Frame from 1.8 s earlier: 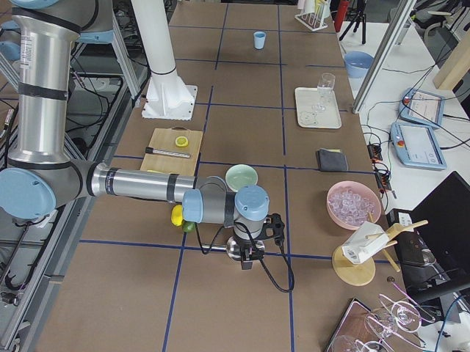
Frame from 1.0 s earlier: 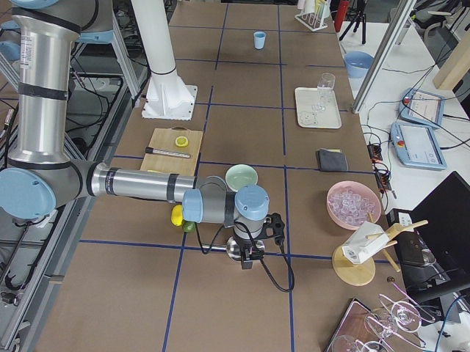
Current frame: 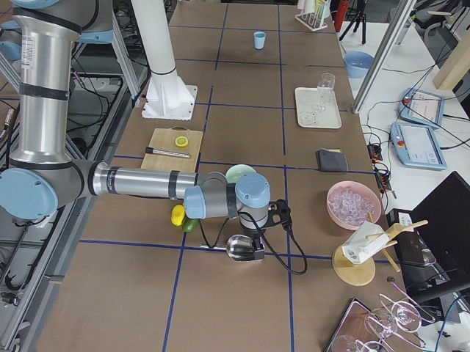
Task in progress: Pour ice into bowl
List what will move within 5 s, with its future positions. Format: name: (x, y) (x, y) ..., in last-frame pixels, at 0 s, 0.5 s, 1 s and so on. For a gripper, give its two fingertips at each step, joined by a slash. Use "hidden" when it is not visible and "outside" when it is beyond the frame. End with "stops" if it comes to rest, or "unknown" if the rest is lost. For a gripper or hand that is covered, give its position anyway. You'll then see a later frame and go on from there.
light green bowl: (242, 178) (242, 178) (242, 178) (242, 178) (242, 178) (241, 174) (241, 169) (242, 161) (246, 132) (251, 103) (255, 92)
robot's right gripper: (251, 229)/(257, 254) (253, 207)/(261, 231) (258, 170)/(265, 190) (253, 170)/(255, 188) (243, 178)/(243, 195) (239, 186)/(239, 197) (239, 191)/(239, 193) (244, 169)/(244, 170) (256, 133)/(256, 134) (252, 108)/(252, 109) (253, 99)/(253, 100)

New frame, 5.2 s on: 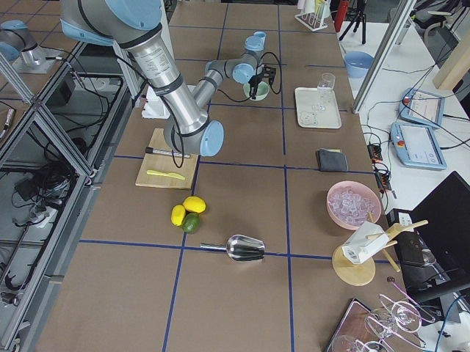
robot's left gripper: outside/(264, 0) outside/(264, 0) outside/(264, 0) outside/(264, 0) outside/(265, 0) outside/(265, 1) outside/(266, 2) outside outside/(273, 4) (275, 17)/(271, 22) (269, 15)/(265, 22)
robot's right gripper: (254, 99)/(254, 99) (251, 100)/(251, 101) (253, 100)/(253, 102) (264, 92)/(262, 104) (273, 109)/(275, 122) (278, 163)/(288, 180) (252, 214)/(259, 238) (243, 221)/(248, 246) (240, 223)/(245, 249) (238, 224)/(242, 250) (235, 226)/(239, 252)

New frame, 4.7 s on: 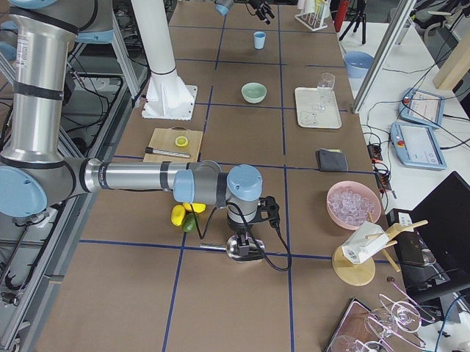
robot's left gripper: (273, 18)/(269, 24) (267, 15)/(264, 22) (260, 25)/(258, 32) (257, 28)/(255, 35) (256, 31)/(254, 38) (256, 36)/(255, 44) (257, 38)/(255, 45) (257, 40)/(256, 47) stops

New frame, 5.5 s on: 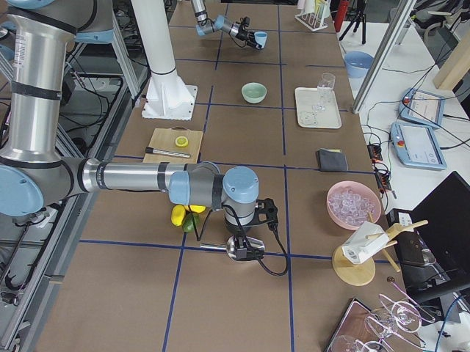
light blue cup: (261, 40) (262, 40) (264, 40) (267, 46) (269, 55) (268, 63) (264, 69) (257, 73) (257, 72) (260, 70) (261, 70)
robot's left gripper: (261, 42)/(260, 47) (263, 40)/(262, 46) (267, 39)/(264, 46) (272, 46)/(267, 54) (277, 55)/(271, 65) (277, 63)/(271, 73) (275, 64)/(269, 74) (265, 67)/(261, 75) (262, 68)/(258, 75) (268, 65)/(265, 71) (270, 65)/(266, 70)
robot's right gripper: (236, 227)/(239, 253) (236, 227)/(240, 253) (235, 227)/(239, 253) (232, 230)/(235, 256) (229, 233)/(231, 260) (227, 236)/(227, 263) (226, 237)/(226, 265) (223, 240)/(222, 268) (222, 242)/(221, 270) stops

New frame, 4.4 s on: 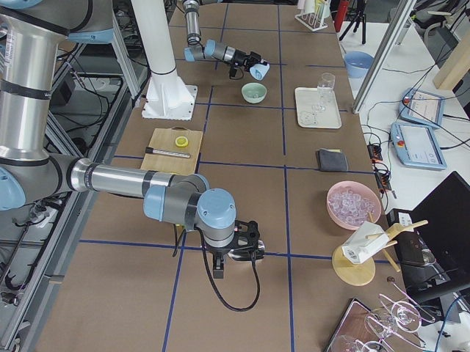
light blue cup: (260, 70) (261, 70) (262, 70) (265, 67) (271, 60) (276, 53) (275, 44) (271, 35) (268, 30) (266, 32) (264, 34)
robot's left gripper: (267, 65)/(263, 71) (270, 65)/(266, 70) (269, 66)/(266, 70) (270, 63)/(267, 69) (276, 57)/(273, 66) (285, 54)/(278, 64) (279, 41)/(272, 49) (271, 34)/(267, 41) (269, 31)/(268, 36) (267, 33)/(267, 38) (264, 37)/(263, 42)

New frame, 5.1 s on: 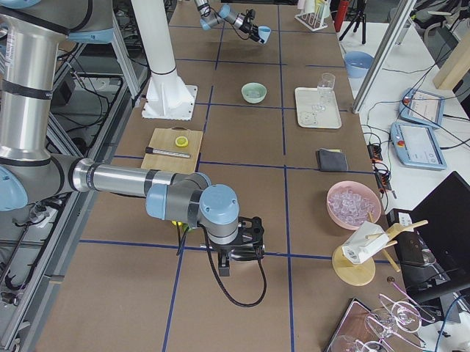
robot's left gripper: (263, 37)/(263, 43) (261, 41)/(260, 46) (260, 40)/(259, 46) (261, 36)/(260, 43) (263, 28)/(261, 34) (270, 21)/(265, 30) (281, 2)/(274, 13) outside outside outside outside
robot's right gripper: (226, 241)/(226, 269) (226, 241)/(226, 269) (226, 241)/(226, 269) (227, 240)/(226, 269) (227, 240)/(227, 269) (228, 240)/(228, 268) (228, 240)/(228, 268) (229, 240)/(230, 268) (237, 229)/(239, 257) (244, 191)/(251, 216) (252, 148)/(258, 169)

